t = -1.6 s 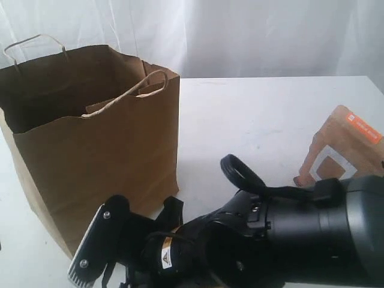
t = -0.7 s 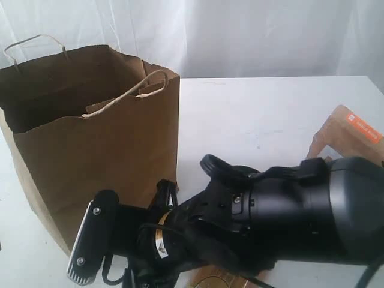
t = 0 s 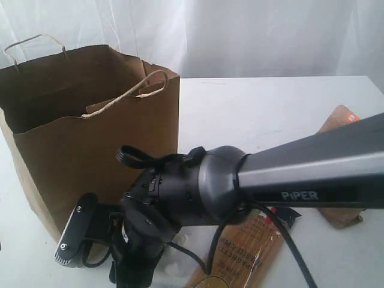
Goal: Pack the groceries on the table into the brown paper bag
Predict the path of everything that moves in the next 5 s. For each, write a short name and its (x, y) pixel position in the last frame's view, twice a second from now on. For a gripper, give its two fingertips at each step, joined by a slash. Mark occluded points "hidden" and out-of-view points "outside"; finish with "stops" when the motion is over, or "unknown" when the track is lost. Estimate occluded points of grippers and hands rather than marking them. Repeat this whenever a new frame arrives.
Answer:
robot's right gripper: (127, 279)/(135, 245) (132, 283)/(140, 261) (132, 283)/(134, 279) (99, 236)/(102, 232) (7, 145)/(11, 140) (40, 33)/(44, 30) (74, 54)/(77, 52) (77, 82)/(87, 75) (66, 35)/(97, 16) outside (275, 17)/outside

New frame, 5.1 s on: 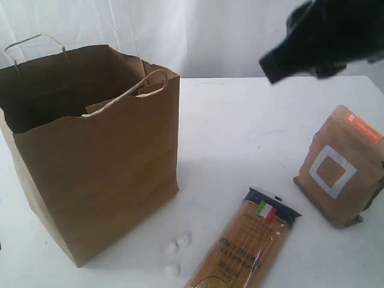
robot's right gripper: (283, 58)/(319, 37) (232, 216)/(257, 199) (193, 248)/(215, 232) (179, 246)/(201, 231) (176, 247)/(196, 232) (182, 241)/(188, 236) (179, 225)/(183, 222) (186, 218)/(189, 214) (75, 220)/(79, 214) outside (79, 31)/(83, 28)

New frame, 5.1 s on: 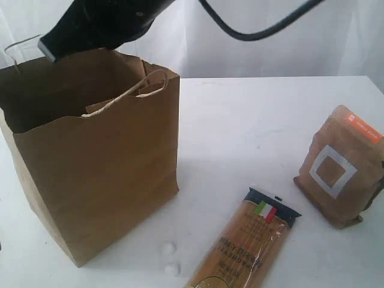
robot's right gripper: (90, 41)/(95, 39) (92, 87)/(108, 77) (51, 30)/(86, 5) (6, 227)/(29, 170) outside/(127, 265) (152, 242)/(179, 226) (151, 250)/(177, 234) (163, 252)/(167, 249) (141, 244)/(145, 241) (80, 251)/(84, 246) outside

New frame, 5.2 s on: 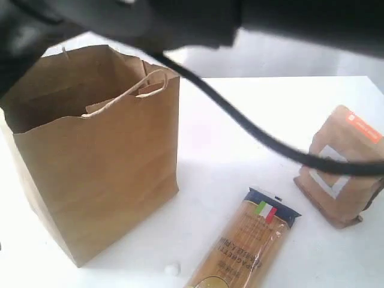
robot's right gripper: outside (75, 72)/(84, 63) (56, 57)/(90, 27) outside outside (30, 258)/(53, 205) (78, 270)/(101, 217) (131, 255)/(162, 219) (148, 272)/(179, 241) (156, 274)/(185, 246) (155, 278)/(184, 251)

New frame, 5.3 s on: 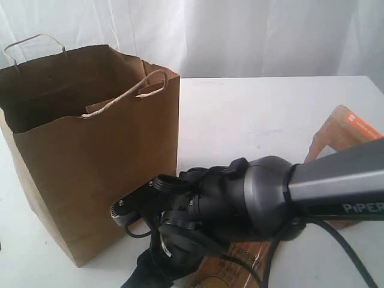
robot's right gripper: (156, 275)/(185, 251) (162, 277)/(175, 267) (163, 272)/(167, 268) (145, 247)/(149, 244) (137, 237)/(140, 234) (77, 224)/(80, 220) (4, 126)/(8, 121) outside outside (108, 34)/(111, 33) (101, 69)/(104, 67)

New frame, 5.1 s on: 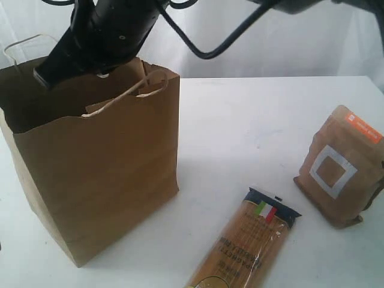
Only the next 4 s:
brown pouch with orange label: (342, 167) (342, 167) (342, 167) (342, 167) (342, 167) (342, 167) (342, 167) (340, 167) (345, 153)
robot's right gripper: (95, 67)/(98, 65) (73, 75)/(109, 50) outside outside (344, 65)/outside (370, 134)/outside (346, 139)/outside (338, 163)/(363, 158) (348, 148)/(356, 146)

